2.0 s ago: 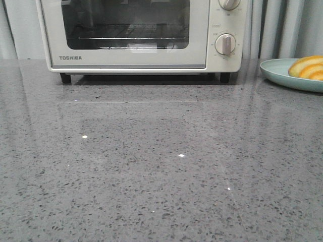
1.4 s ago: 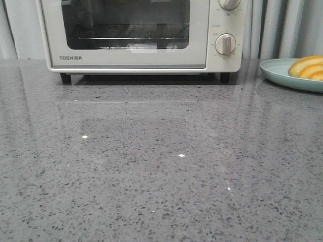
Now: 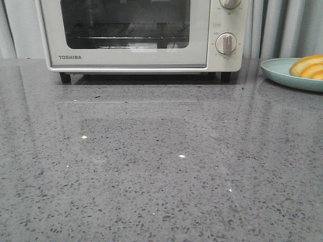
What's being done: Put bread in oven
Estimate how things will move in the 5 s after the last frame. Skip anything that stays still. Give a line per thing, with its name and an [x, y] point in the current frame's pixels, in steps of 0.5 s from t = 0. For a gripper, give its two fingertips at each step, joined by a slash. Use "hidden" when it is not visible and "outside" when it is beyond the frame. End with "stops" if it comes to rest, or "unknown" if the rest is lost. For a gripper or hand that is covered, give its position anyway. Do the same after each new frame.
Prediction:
oven door with glass window: [125, 32] [125, 32] [125, 32] [125, 32] [125, 32] [125, 32] [125, 32] [120, 46] [112, 67] [113, 75] [115, 80]

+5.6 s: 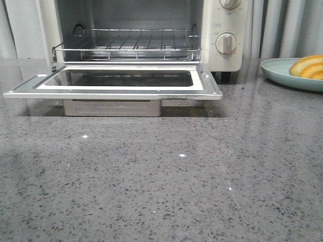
golden croissant bread: [310, 68] [310, 68] [309, 68] hidden hidden hidden [116, 11] [129, 18] [135, 26] [141, 31] [141, 31]
right gripper: outside [311, 63]/[319, 54] [308, 79]/[317, 71] outside outside outside [129, 17]/[131, 9] [144, 27]/[142, 18] [147, 38]/[149, 28] [140, 41]/[162, 28] [147, 5]/[167, 0]

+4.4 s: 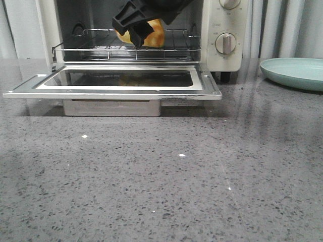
right gripper: [138, 48]/[160, 33] [145, 12]/[166, 6] outside outside outside outside outside outside outside outside outside

